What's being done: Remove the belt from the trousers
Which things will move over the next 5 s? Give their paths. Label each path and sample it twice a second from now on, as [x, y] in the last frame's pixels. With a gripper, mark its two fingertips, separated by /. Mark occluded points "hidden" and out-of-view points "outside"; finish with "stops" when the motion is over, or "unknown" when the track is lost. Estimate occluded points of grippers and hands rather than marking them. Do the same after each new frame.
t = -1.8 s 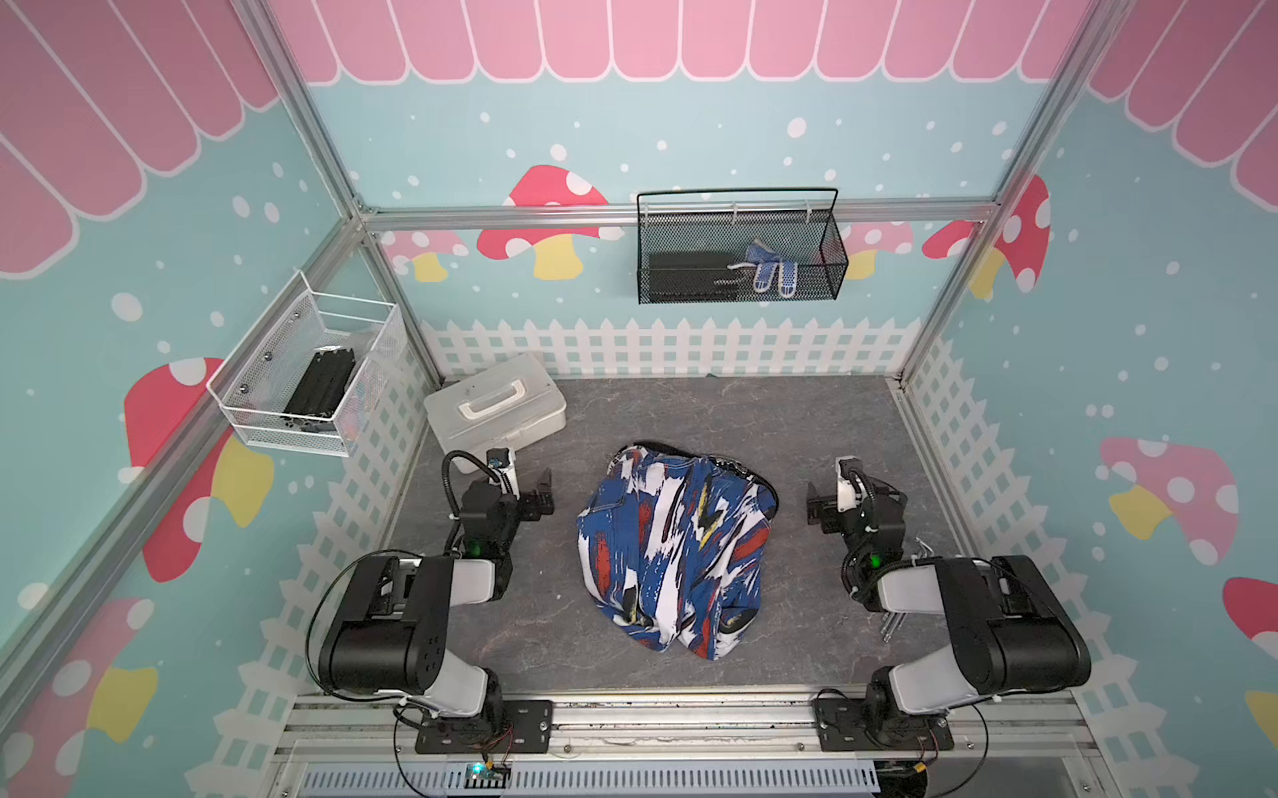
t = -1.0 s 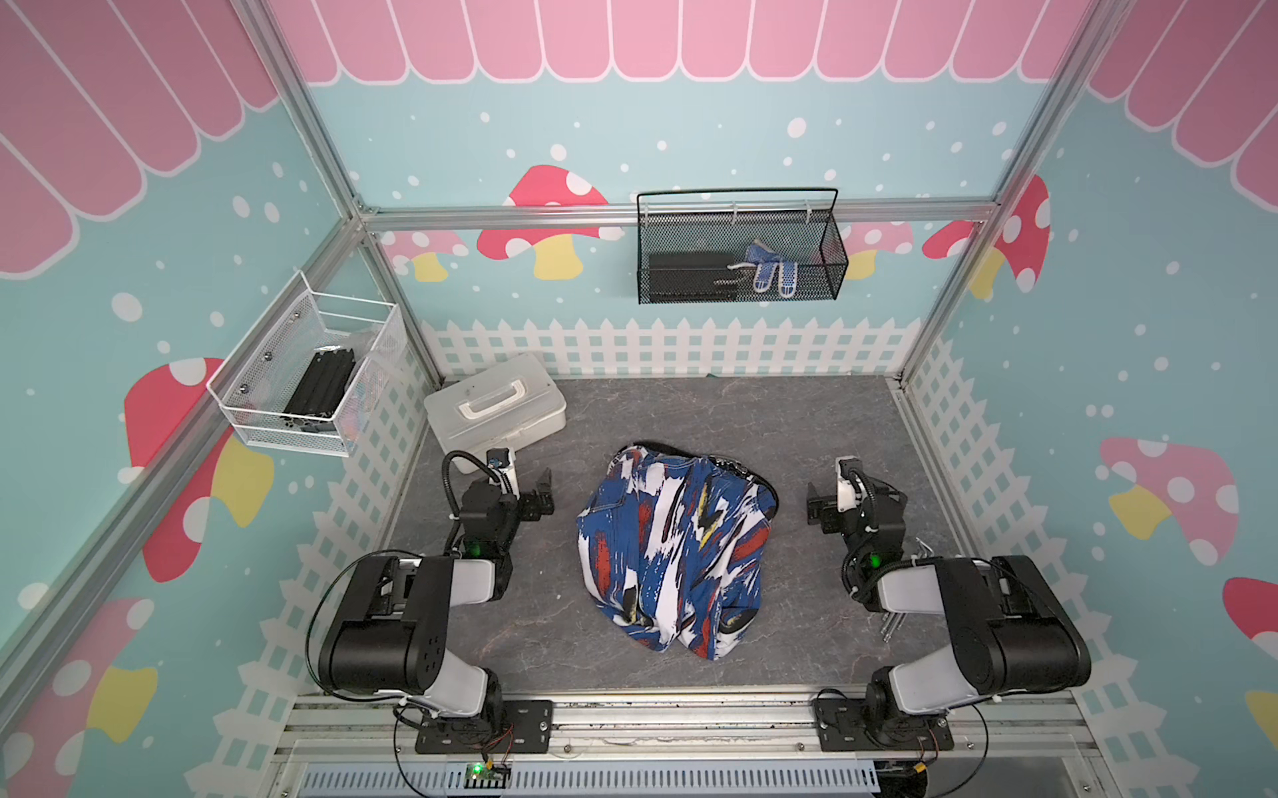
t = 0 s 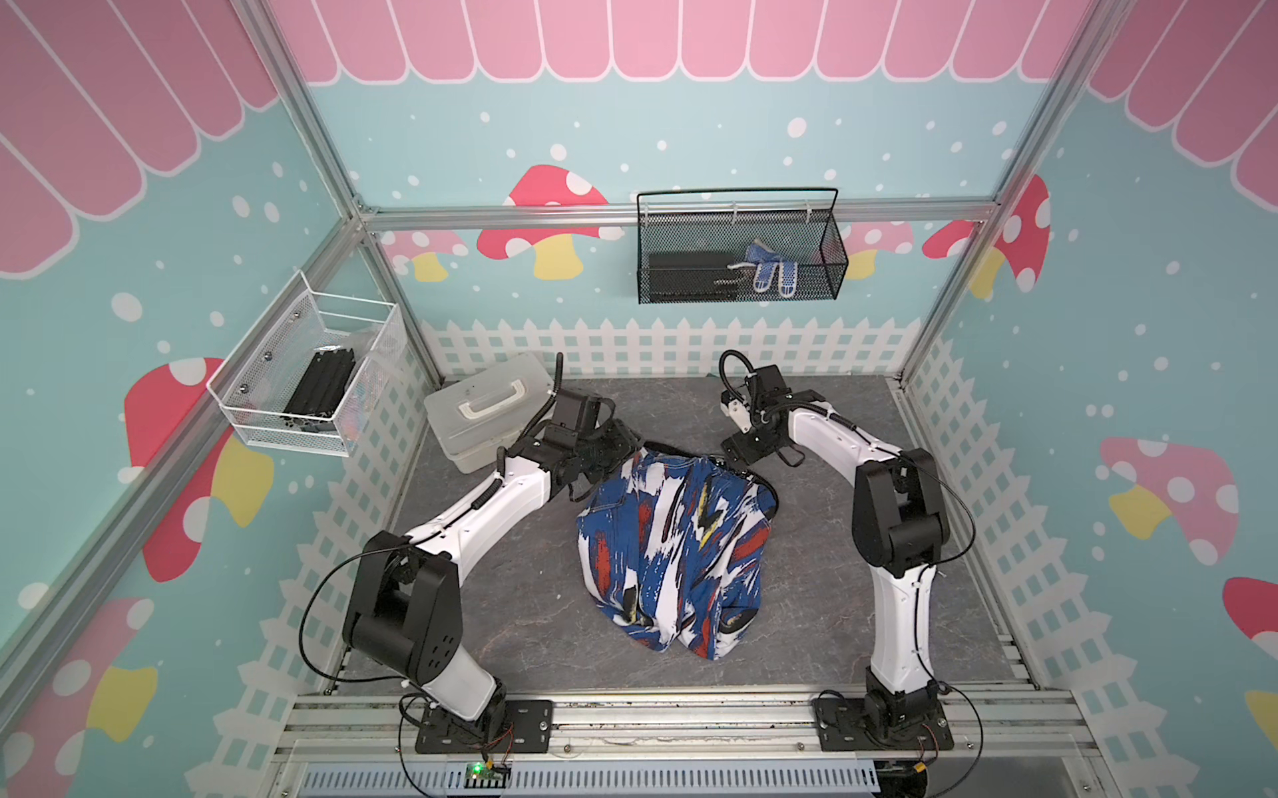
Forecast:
blue patterned trousers: [675, 547] [675, 547] [668, 545] [644, 549] [625, 557] stops
black belt: [699, 469] [699, 469] [704, 472] [703, 490] [697, 507] stops
robot's left gripper: [627, 457]/[643, 441] [628, 456]/[643, 440] [640, 461]/[654, 448] [651, 448]/[666, 437] [680, 456]/[693, 449] [668, 453]/[680, 446] [671, 449]/[682, 441] [683, 457]/[683, 457] stops
robot's right gripper: [728, 461]/[760, 442] [727, 467]/[751, 453] [725, 469]/[732, 466] [727, 507]/[734, 506] [715, 515]/[722, 514] [715, 515]/[721, 514] [710, 518]/[716, 517] [712, 517]/[719, 515] [705, 501]/[724, 495] [706, 508]/[720, 502] [705, 510]/[719, 505]

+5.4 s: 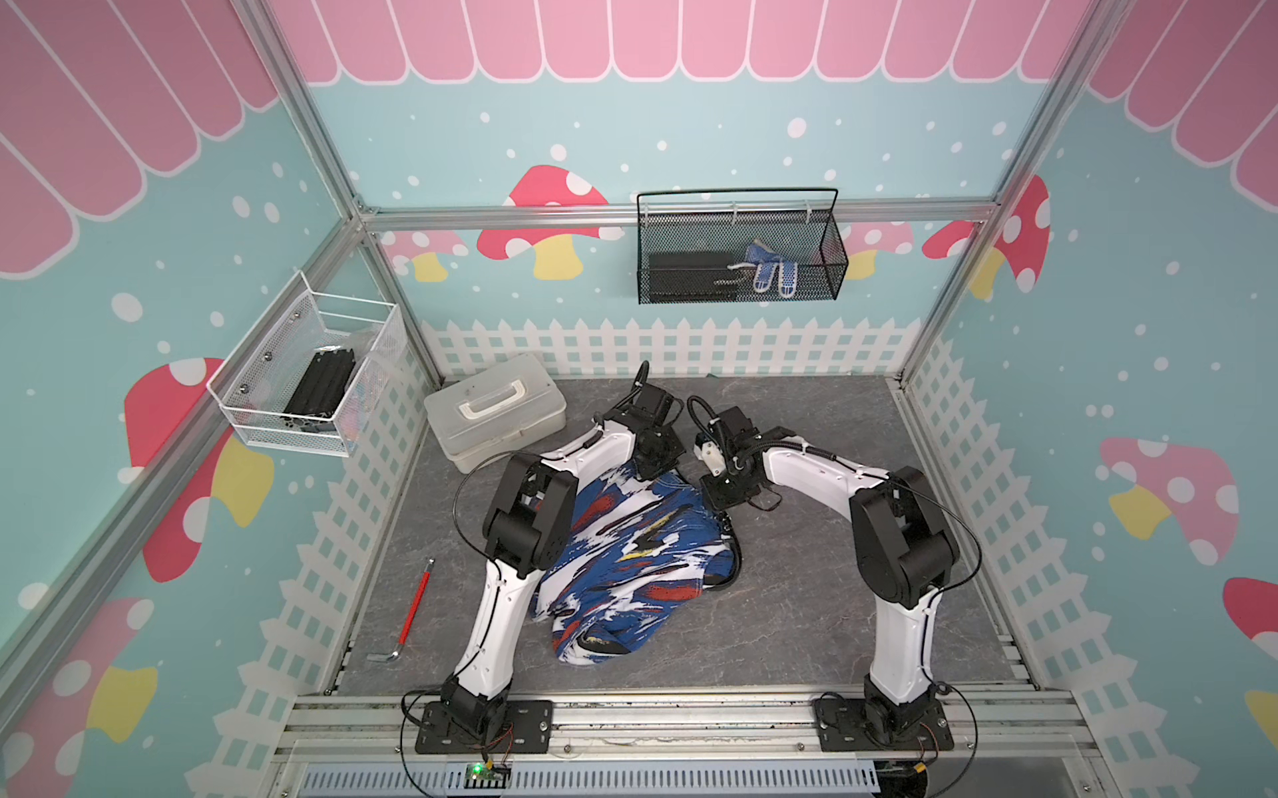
blue patterned trousers: [625, 557] [625, 557] [623, 551] [624, 539] [627, 529] [627, 529] [629, 545] [634, 561] stops
black belt: [697, 507] [697, 507] [694, 500] [689, 477] [686, 452] [685, 446] [688, 464] [696, 484] [697, 487] [696, 484] [688, 474]
robot's left gripper: [677, 465]/[677, 465] [677, 465]/[677, 465] [675, 454]/[675, 454] [649, 415]/[649, 415] [631, 382]/[631, 382] [620, 384]/[620, 384] [630, 412]/[630, 412] [636, 440]/[647, 430] [661, 451]/[677, 441] [666, 455]/[666, 455] [654, 418]/[654, 418]
robot's right gripper: [705, 505]/[717, 501] [709, 502]/[712, 501] [710, 500]/[713, 499] [722, 490]/[724, 489] [750, 465]/[753, 464] [743, 460]/[746, 460] [745, 484]/[748, 484] [744, 496]/[747, 496] stops

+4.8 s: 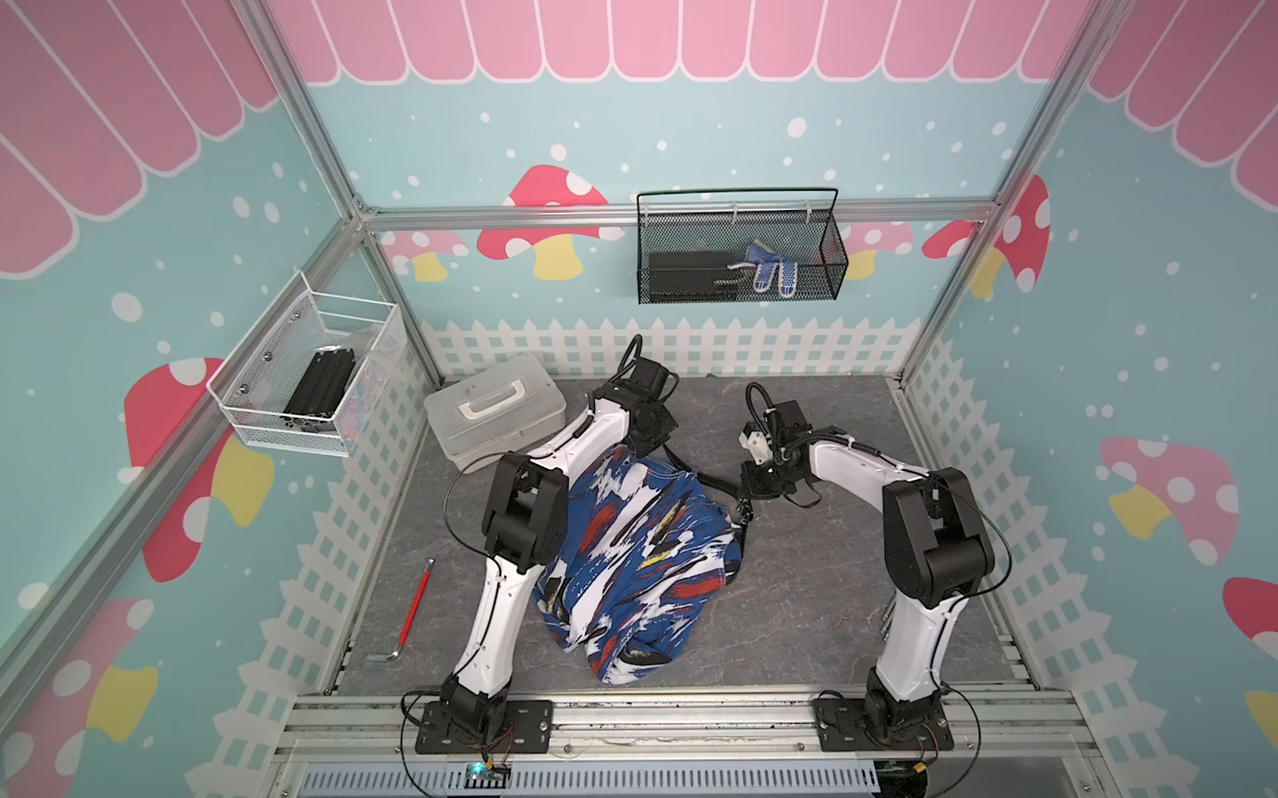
blue patterned trousers: [635, 561] [631, 559] [627, 556] [639, 558] [666, 554] [688, 552] [697, 555] [697, 555] [710, 534] [723, 514] [735, 497]
black belt: [695, 481] [677, 463] [657, 449] [673, 433] [701, 424] [703, 426] [703, 427] [703, 427] [741, 421] [778, 416] [811, 411]
robot's left gripper: [662, 439]/[662, 439] [637, 402]/[637, 402] [588, 365]/[588, 365] [600, 391]/[620, 373] [646, 516]/[676, 532] [680, 541]/[706, 563] [693, 562]/[693, 562] [693, 562]/[693, 562] [693, 553]/[693, 553] [714, 510]/[714, 510] [709, 493]/[710, 493]
robot's right gripper: [742, 495]/[745, 495] [734, 491]/[737, 491] [739, 495]/[742, 495] [744, 487]/[747, 487] [764, 459]/[766, 459] [760, 455]/[764, 455] [758, 467]/[776, 467] [763, 486]/[764, 486] [766, 439]/[771, 439] [809, 396]/[815, 397] [819, 392]/[826, 393]

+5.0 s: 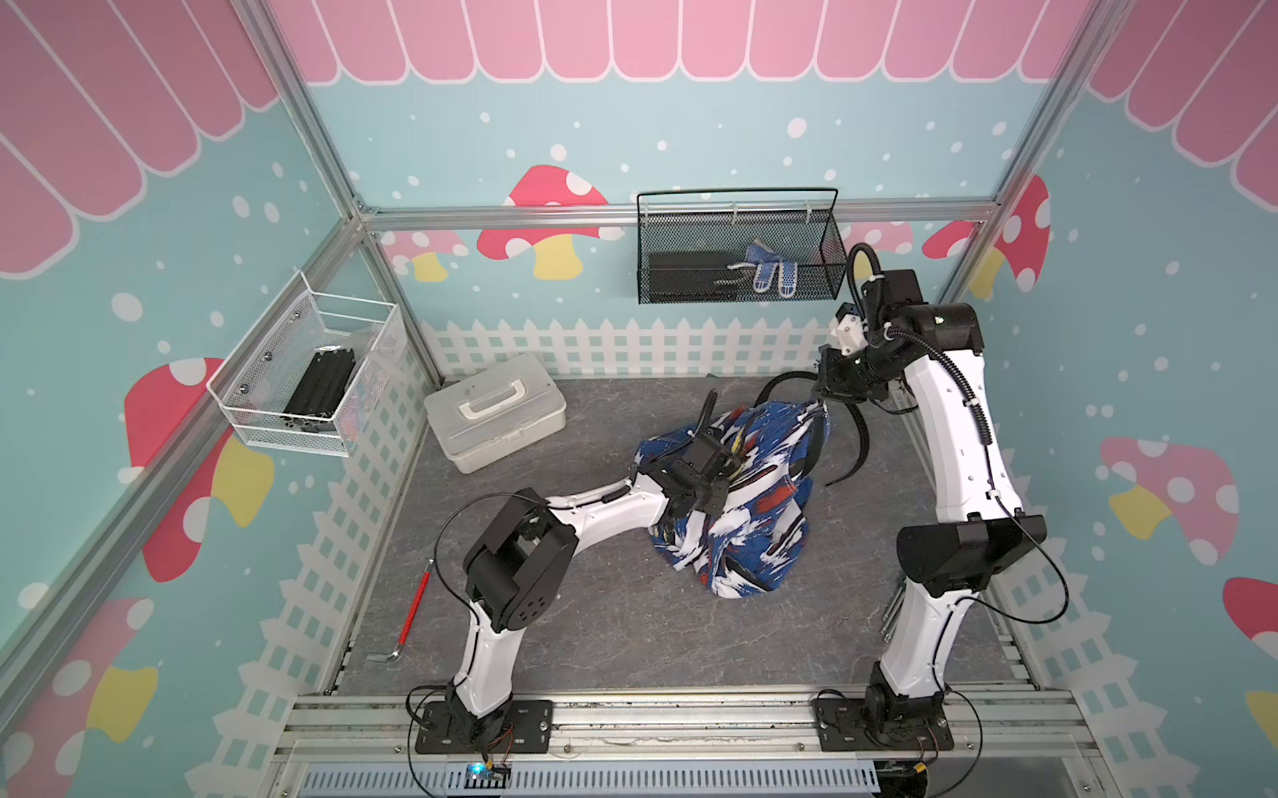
blue patterned trousers: [735, 497] [750, 501] [746, 501] [741, 505] [727, 498] [694, 481] [645, 470] [615, 469] stops
black belt: [811, 411] [823, 416] [822, 412] [817, 407] [809, 402] [795, 400] [766, 420] [744, 446] stops
robot's left gripper: [709, 493]/[710, 493] [695, 493]/[725, 512] [763, 478]/[795, 507] [788, 505]/[788, 505] [773, 528]/[773, 528] [717, 522]/[717, 522] [618, 497]/[618, 497] [589, 495]/[589, 495] [621, 494]/[621, 494] stops
robot's right gripper: [819, 392]/[826, 393] [833, 384]/[840, 385] [821, 382]/[827, 383] [800, 383]/[806, 384] [787, 344]/[792, 346] [795, 306]/[800, 308] [838, 415]/[845, 415] [859, 478]/[866, 477] [819, 496]/[827, 496] [752, 480]/[777, 467] [719, 511]/[741, 499]

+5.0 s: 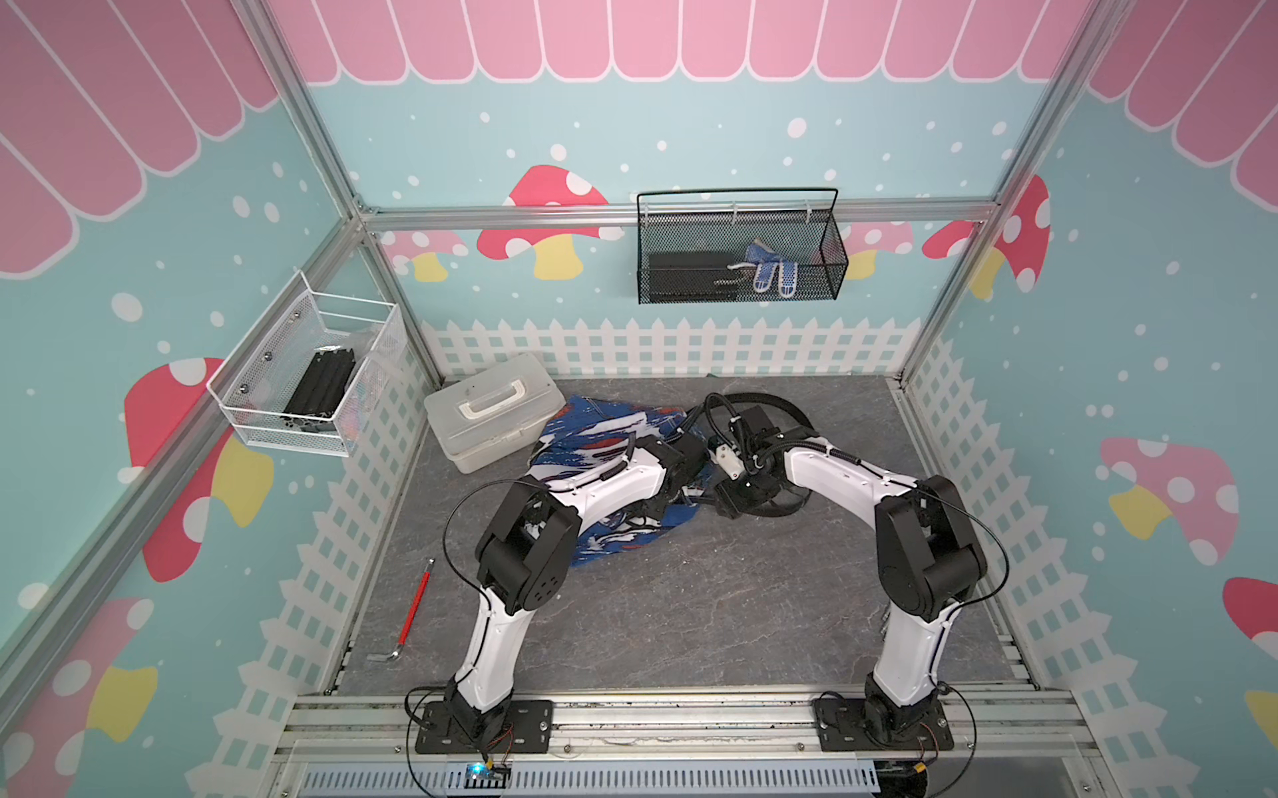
blue patterned trousers: [615, 473] [613, 473] [607, 475] [590, 476] stops
black belt: [743, 453] [745, 459] [745, 451] [786, 464] [789, 480] [787, 482] [786, 482] [783, 490] [784, 495] [792, 504] [798, 491]
robot's left gripper: [625, 503]/[625, 503] [621, 501]/[621, 501] [599, 491]/[599, 491] [563, 482]/[563, 482] [560, 489]/[560, 489] [562, 492]/[562, 492] [560, 500]/[560, 500] stops
robot's right gripper: [719, 511]/[741, 499] [717, 511]/[718, 511] [792, 464]/[793, 464] [888, 471]/[889, 471] [787, 494]/[804, 496] [720, 433]/[742, 428] [664, 480]/[680, 469] [645, 488]/[658, 473] [651, 507]/[661, 493] [657, 520]/[665, 507] [665, 509]/[665, 508]

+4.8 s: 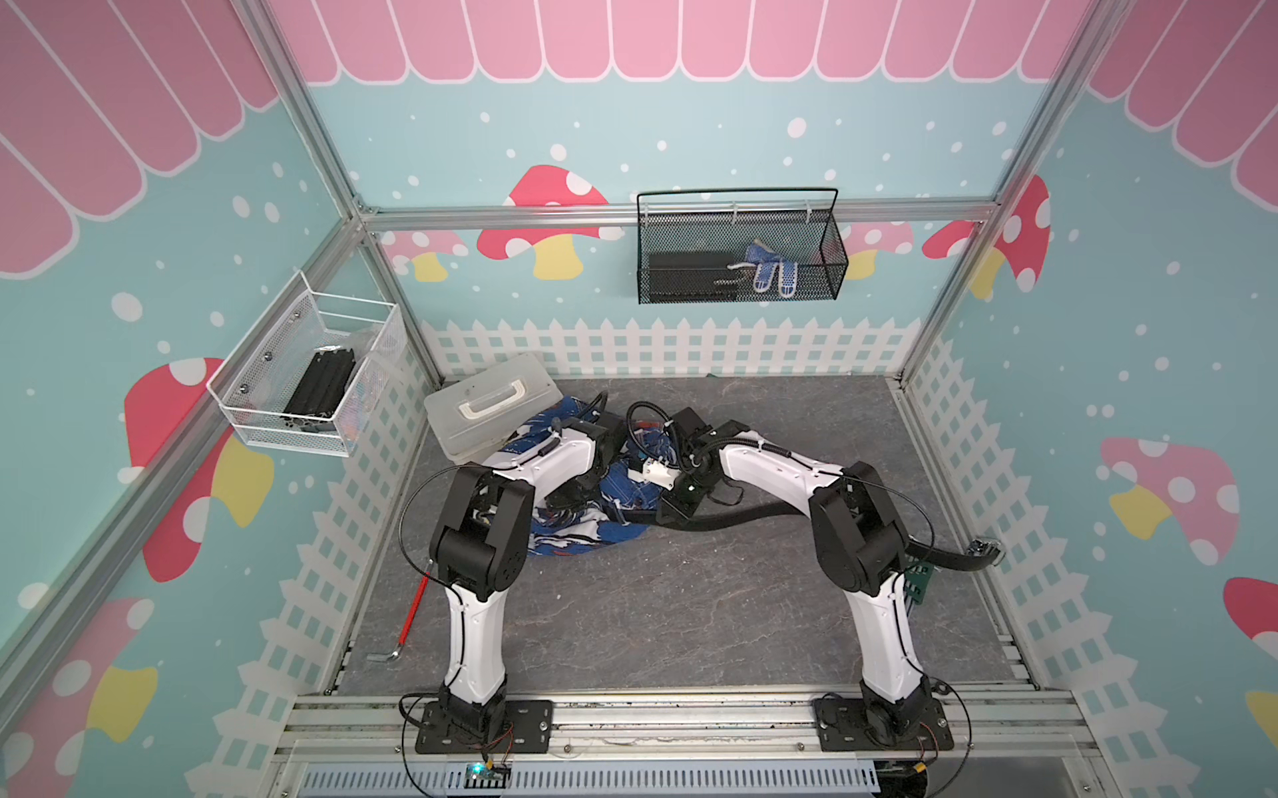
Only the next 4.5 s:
blue patterned trousers: [587, 477] [587, 477] [587, 477] [587, 477] [587, 477] [600, 483] [619, 487] stops
black belt: [797, 511] [802, 452] [820, 383] [803, 382] [787, 485] [789, 537] [791, 531] stops
robot's left gripper: [558, 505]/[558, 505] [568, 496]/[568, 496] [565, 501]/[565, 501] [563, 504]/[563, 504] [563, 504]/[563, 504] [581, 502]/[581, 502] [586, 442]/[636, 444] [501, 511]/[550, 510] [495, 491]/[541, 486] [494, 473]/[540, 468]
robot's right gripper: [660, 520]/[661, 519] [705, 408]/[706, 408] [784, 320]/[786, 320] [720, 272]/[721, 272] [693, 384]/[694, 384] [720, 466]/[721, 465] [702, 453]/[742, 450] [775, 473]/[826, 465] [836, 505]/[889, 505] [821, 489]/[871, 487]

